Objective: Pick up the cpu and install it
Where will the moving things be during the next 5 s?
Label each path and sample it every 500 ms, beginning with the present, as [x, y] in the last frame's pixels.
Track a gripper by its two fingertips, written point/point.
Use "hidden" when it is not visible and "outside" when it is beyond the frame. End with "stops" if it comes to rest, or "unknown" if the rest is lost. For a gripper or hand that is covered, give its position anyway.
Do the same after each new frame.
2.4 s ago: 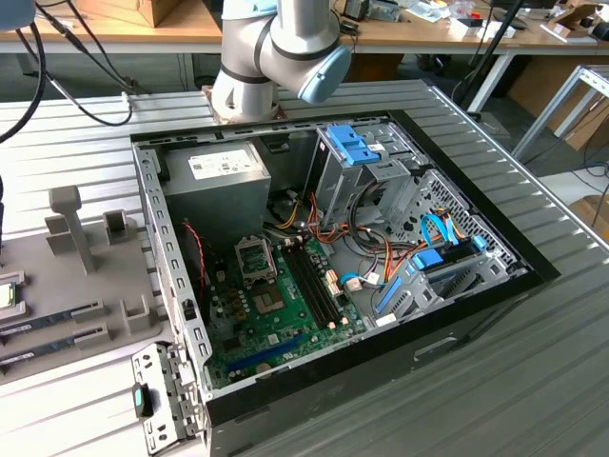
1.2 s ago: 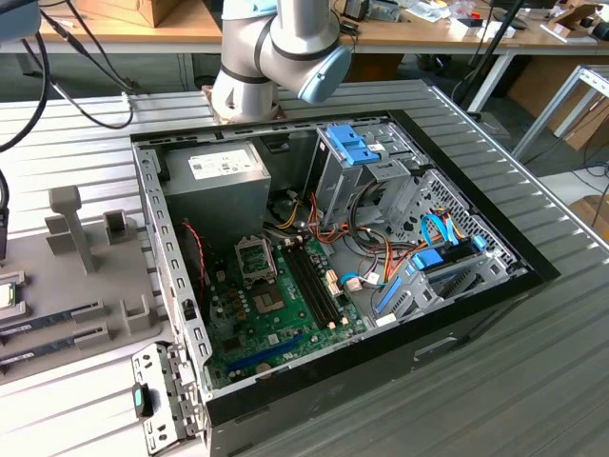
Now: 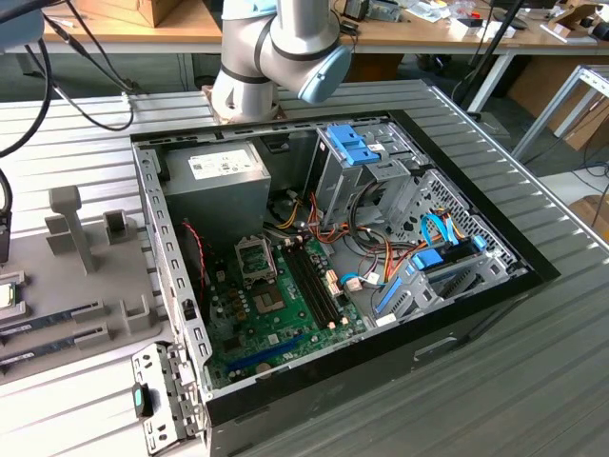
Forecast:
gripper: outside outside outside outside outside [2, 284]/outside [5, 285]/outside stops

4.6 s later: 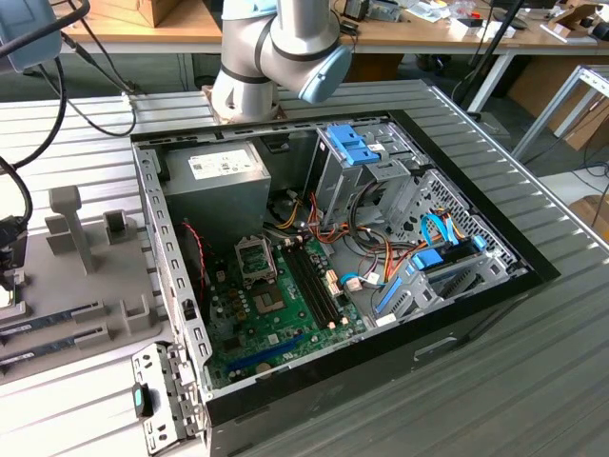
gripper: [8, 286]/outside [8, 286]/outside [11, 284]/outside [11, 285]/outside [12, 285]/outside [12, 285]/outside [13, 286]/outside [14, 287]/outside [16, 291]/outside stops

